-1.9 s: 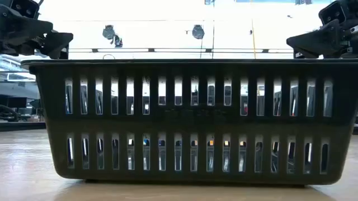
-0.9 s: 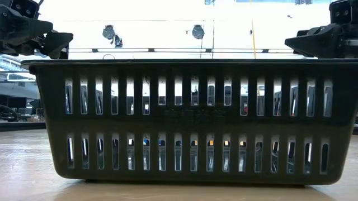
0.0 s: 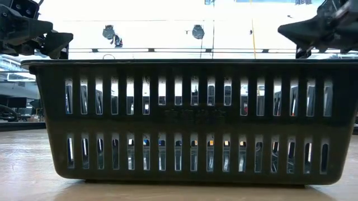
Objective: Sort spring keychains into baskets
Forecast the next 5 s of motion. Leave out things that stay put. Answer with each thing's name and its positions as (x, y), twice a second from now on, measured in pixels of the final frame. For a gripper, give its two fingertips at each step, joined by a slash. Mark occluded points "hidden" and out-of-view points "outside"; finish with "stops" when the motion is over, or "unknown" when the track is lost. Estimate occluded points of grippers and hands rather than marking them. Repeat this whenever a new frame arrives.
yellow spring keychain: hidden hidden hidden hidden hidden hidden hidden (248, 109) hidden (192, 45) (193, 39)
robot's left gripper: (71, 36)/(51, 27) (71, 36)/(51, 27) (71, 36)/(51, 27) (71, 36)/(51, 27) (71, 36)/(51, 27) (71, 36)/(51, 27) (71, 36)/(51, 27) (71, 36)/(51, 27) (71, 36)/(51, 26) (70, 2)/outside (95, 30)/(93, 25)
robot's right gripper: (276, 37)/(276, 37) (253, 44)/(250, 50) (250, 107)/(242, 107) (236, 119)/(226, 114) (238, 133)/(229, 127) (242, 136)/(238, 133) (241, 135)/(241, 134) (232, 104)/(231, 104) (206, 61)/(206, 61) (193, 35)/(193, 35) (192, 28)/(192, 29)

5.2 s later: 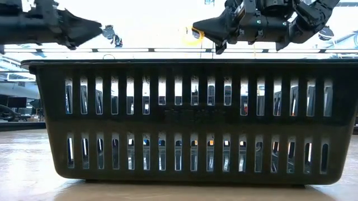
robot's left gripper: (108, 34)/(107, 29) (167, 34)/(166, 32) (190, 35)/(191, 33) (192, 31)/(193, 25) (192, 29)/(192, 29) (180, 40)/(180, 40) (127, 60)/(127, 60) (87, 81)/(88, 81) (80, 99)/(80, 99) (78, 99)/(81, 100) (82, 99)/(88, 102)
robot's right gripper: (192, 27)/(192, 27) (194, 23)/(194, 24) (194, 24)/(194, 25) (194, 26)/(194, 26) (195, 20)/(195, 21) (199, 33)/(195, 41) (210, 48)/(209, 56) (214, 48)/(214, 56) (215, 48)/(215, 57) (216, 44)/(215, 55) (217, 44)/(216, 54)

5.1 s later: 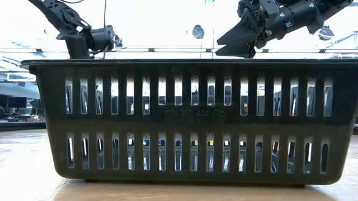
robot's left gripper: (91, 98)/(97, 100) (135, 37)/(131, 29) outside outside stops
robot's right gripper: (217, 44)/(216, 54) (228, 21)/(219, 36) (275, 64)/(257, 73) (292, 123)/(271, 120) (288, 135)/(267, 130) (288, 146)/(270, 141) (284, 145)/(277, 143) (281, 144)/(278, 143) (280, 144)/(277, 143) (277, 143)/(274, 142) (272, 141)/(270, 140)

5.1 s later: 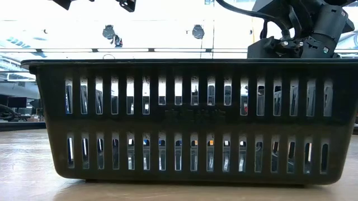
yellow spring keychain: hidden hidden hidden hidden (198, 63) (194, 60) hidden hidden (193, 24) (193, 23) (193, 21)
robot's left gripper: outside outside outside outside outside outside (163, 34)/(164, 34) (170, 31)/(171, 31) (181, 18)/(180, 19) (181, 16)/(182, 15) (182, 19)/(181, 19)
robot's right gripper: (272, 141)/(270, 140) (266, 139)/(264, 138) (244, 97)/(243, 97) (215, 71)/(215, 72) (193, 55)/(193, 55) (195, 63)/(195, 63) (194, 46)/(194, 46) (193, 23)/(193, 24) (193, 17)/(193, 18) (192, 20)/(192, 21) (193, 14)/(192, 15)

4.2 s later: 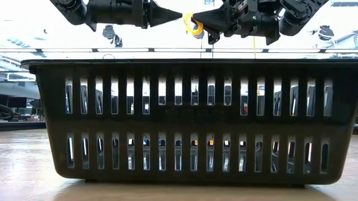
yellow spring keychain: (193, 24) (193, 22) (193, 20) (194, 19) (194, 17) (194, 14) (194, 13) (193, 15) stops
robot's left gripper: (182, 13)/(182, 13) (181, 24)/(181, 24) (185, 13)/(184, 13) (189, 14)/(189, 15) (189, 14)/(189, 14) (189, 11)/(189, 10) stops
robot's right gripper: (192, 18)/(191, 19) (192, 17)/(192, 18) (193, 14)/(192, 15) (193, 13)/(192, 14) (193, 10)/(193, 11) (194, 6)/(193, 6) (192, 9)/(191, 10) stops

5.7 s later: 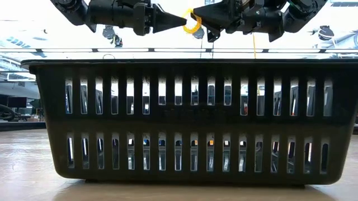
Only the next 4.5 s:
yellow spring keychain: (191, 21) (168, 33) (130, 50) hidden hidden hidden hidden hidden hidden hidden
robot's left gripper: (185, 22)/(185, 22) (173, 24)/(173, 24) (128, 51)/(128, 51) (88, 79)/(88, 79) (80, 85)/(80, 85) (77, 85)/(83, 86) (111, 76)/(116, 75) (142, 41)/(142, 37) (146, 32)/(146, 27) (146, 31)/(146, 26)
robot's right gripper: (193, 12)/(191, 15) (189, 28)/(187, 35) (190, 28)/(187, 38) (189, 27)/(187, 37) (189, 27)/(187, 37) (189, 27)/(187, 37) (189, 25)/(186, 35) (209, 37)/(198, 45) (290, 96)/(269, 98) (313, 121)/(287, 123)

